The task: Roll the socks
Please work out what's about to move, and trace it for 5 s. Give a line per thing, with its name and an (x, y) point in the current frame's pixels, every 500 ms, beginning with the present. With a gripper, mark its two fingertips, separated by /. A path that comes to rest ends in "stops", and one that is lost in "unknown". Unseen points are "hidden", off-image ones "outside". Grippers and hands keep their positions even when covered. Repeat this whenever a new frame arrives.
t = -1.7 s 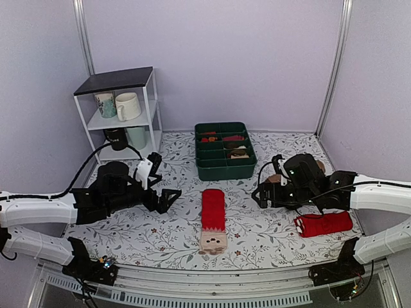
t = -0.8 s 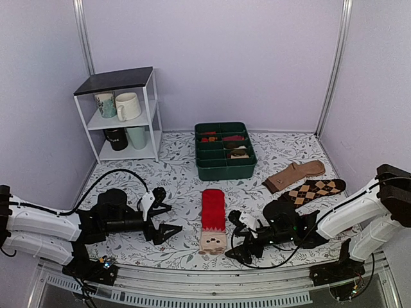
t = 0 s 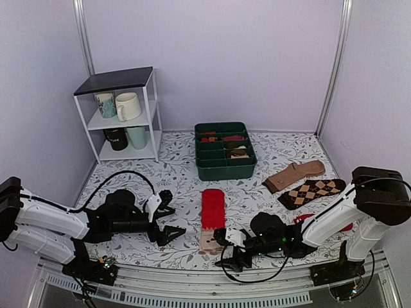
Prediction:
robot's left gripper: (175, 212)/(185, 231) (176, 212)/(186, 232) (183, 214)/(189, 237) (193, 238)/(192, 259) (204, 244)/(203, 261) (206, 243)/(206, 256) (207, 249)/(207, 252) (207, 252)/(207, 253) stops
robot's right gripper: (215, 264)/(218, 244) (216, 255)/(217, 251) (216, 252)/(216, 252) (217, 247)/(217, 247) (218, 248)/(218, 248) (218, 249)/(219, 249) (218, 249)/(218, 249) (217, 249)/(219, 248) (227, 253)/(229, 241) (214, 258)/(215, 244) (214, 258)/(215, 248)

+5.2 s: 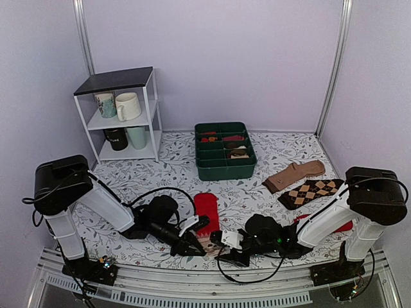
robot's left gripper: (204, 253)/(204, 253) (205, 253)/(205, 254) (205, 253)/(205, 254) (205, 253)/(205, 254) (205, 254)/(205, 254) (202, 242)/(203, 249) (194, 245)/(195, 255) (205, 249)/(204, 260) (208, 246)/(208, 257) (209, 250)/(209, 251) (208, 253)/(208, 253)
robot's right gripper: (215, 257)/(217, 245) (215, 258)/(216, 245) (213, 260)/(214, 248) (213, 259)/(213, 246) (211, 262)/(212, 252) (212, 255)/(212, 254) (215, 250)/(216, 250) (217, 249)/(218, 250) (218, 250)/(218, 250) (218, 250)/(218, 250) (219, 241)/(221, 240)

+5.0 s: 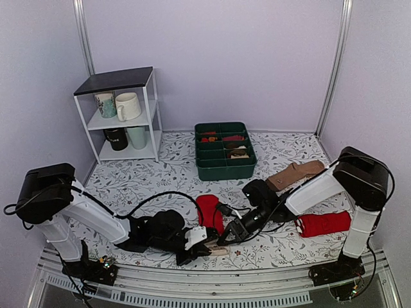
robot's left gripper: (209, 252)/(209, 253) (205, 254)/(205, 254) (205, 254)/(205, 255) (206, 254)/(206, 255) (207, 255)/(207, 255) (207, 255)/(207, 255) (207, 254)/(207, 255) (195, 239)/(196, 249) (198, 243)/(199, 255) (207, 244)/(208, 257) (209, 248)/(210, 256)
robot's right gripper: (218, 243)/(221, 243) (218, 256)/(217, 247) (217, 259)/(217, 249) (219, 257)/(219, 251) (221, 256)/(222, 245) (220, 261)/(220, 251) (218, 256)/(218, 255) (215, 252)/(215, 252) (220, 249)/(220, 249) (221, 251)/(222, 251) (222, 252)/(222, 252)

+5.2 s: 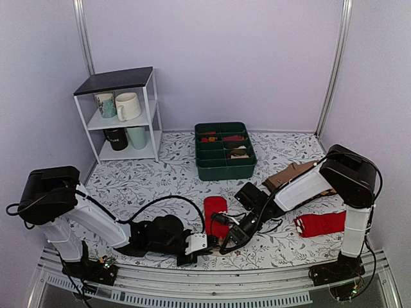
red Santa sock pair: (216, 226) (214, 229) (210, 230) (209, 230) (207, 229) (207, 229) (208, 228) (209, 228) (211, 229) (210, 229) (207, 229)
robot's left gripper: (211, 252)/(211, 252) (206, 256)/(206, 257) (203, 258)/(203, 258) (203, 259)/(203, 259) (201, 254)/(202, 259) (192, 236)/(194, 249) (197, 246)/(199, 260) (204, 249)/(205, 259) (208, 257)/(208, 258) (204, 254)/(204, 254) (202, 254)/(202, 255)
robot's right gripper: (222, 253)/(222, 253) (227, 244)/(229, 241) (222, 261)/(222, 251) (216, 265)/(216, 256) (211, 258)/(211, 256) (211, 255)/(211, 255) (214, 253)/(214, 253) (217, 255)/(217, 255) (218, 255)/(218, 255) (227, 250)/(228, 244) (218, 265)/(218, 254)

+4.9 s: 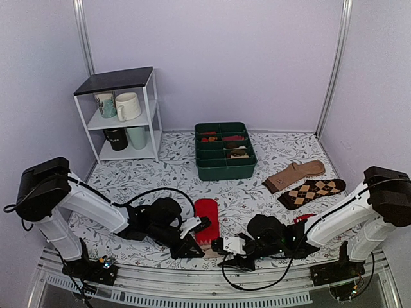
red Santa sock pair: (207, 228) (200, 230) (199, 230) (199, 230) (201, 230) (201, 231) (203, 234) stops
robot's left gripper: (202, 254)/(202, 255) (202, 255)/(202, 256) (201, 255)/(202, 256) (201, 256)/(201, 256) (199, 252)/(199, 253) (186, 232)/(188, 240) (189, 249)/(191, 261) (199, 253)/(200, 266) (200, 258)/(201, 267) (202, 262)/(202, 263) (198, 258)/(198, 259)
robot's right gripper: (218, 265)/(218, 254) (216, 260)/(217, 249) (215, 260)/(215, 248) (210, 257)/(209, 245) (208, 258)/(208, 254) (207, 261)/(207, 259) (209, 262)/(210, 261) (210, 263)/(211, 262) (210, 263)/(211, 263) (209, 262)/(211, 261) (224, 254)/(225, 245)

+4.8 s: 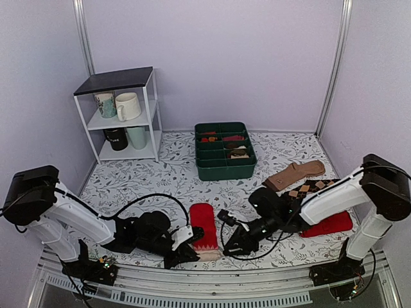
robot's left gripper: (197, 257)/(198, 258) (199, 259)/(199, 259) (199, 259)/(199, 260) (196, 250)/(199, 258) (194, 243)/(195, 259) (195, 248)/(197, 264) (200, 247)/(202, 256) (202, 253)/(203, 257) (203, 256)/(203, 257) stops
robot's right gripper: (224, 253)/(226, 248) (215, 261)/(214, 249) (212, 262)/(212, 252) (211, 258)/(212, 256) (211, 253)/(211, 252) (214, 254)/(214, 254) (214, 255)/(214, 254) (214, 255)/(215, 255) (215, 254)/(217, 252) (221, 258)/(222, 247) (211, 259)/(210, 248)

